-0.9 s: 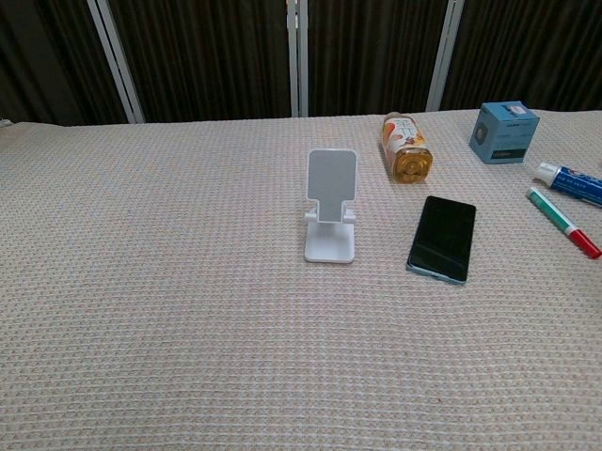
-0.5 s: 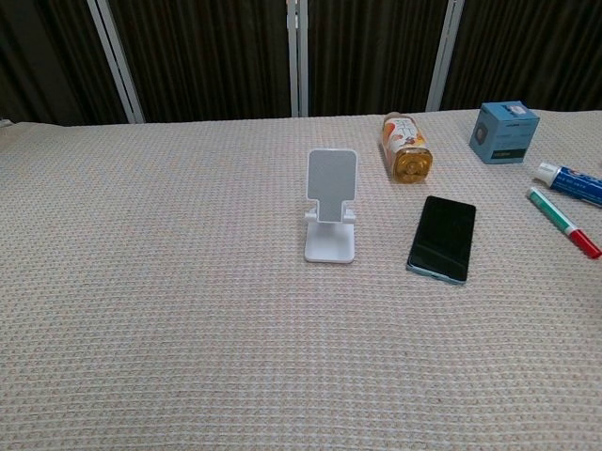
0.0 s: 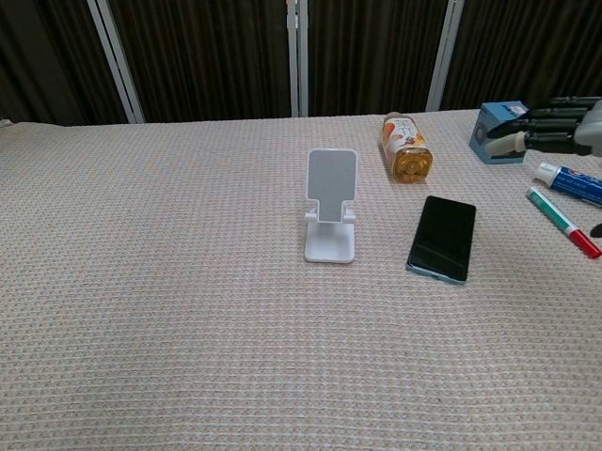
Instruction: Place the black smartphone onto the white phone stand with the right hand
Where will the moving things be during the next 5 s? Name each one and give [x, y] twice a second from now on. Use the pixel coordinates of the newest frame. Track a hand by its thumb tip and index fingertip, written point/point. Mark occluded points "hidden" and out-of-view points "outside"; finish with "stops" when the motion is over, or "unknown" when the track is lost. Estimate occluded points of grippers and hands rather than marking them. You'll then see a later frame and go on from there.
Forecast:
black smartphone: [442, 239] [442, 239] [442, 239] [438, 236] [449, 206] [429, 148] [364, 119] [324, 127] [324, 137] [333, 142] [338, 152]
right robot hand: [593, 233]/[486, 148] [506, 248]/[406, 207] [479, 257]/[387, 234] [462, 258]/[393, 242] [470, 232]/[404, 217] [455, 173]/[383, 164] [394, 144]/[318, 145] [356, 155]/[280, 162] [355, 165]/[283, 173] [363, 169]/[293, 177] [367, 181]/[299, 188]

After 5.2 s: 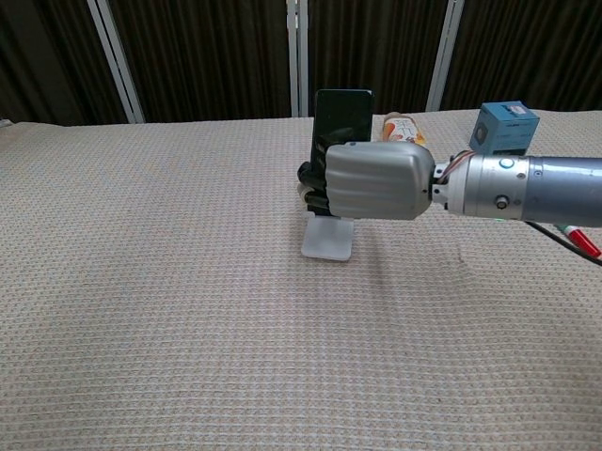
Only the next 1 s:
right robot hand: [369, 184]/[300, 190] [372, 185]/[282, 188] [391, 148]/[300, 137]

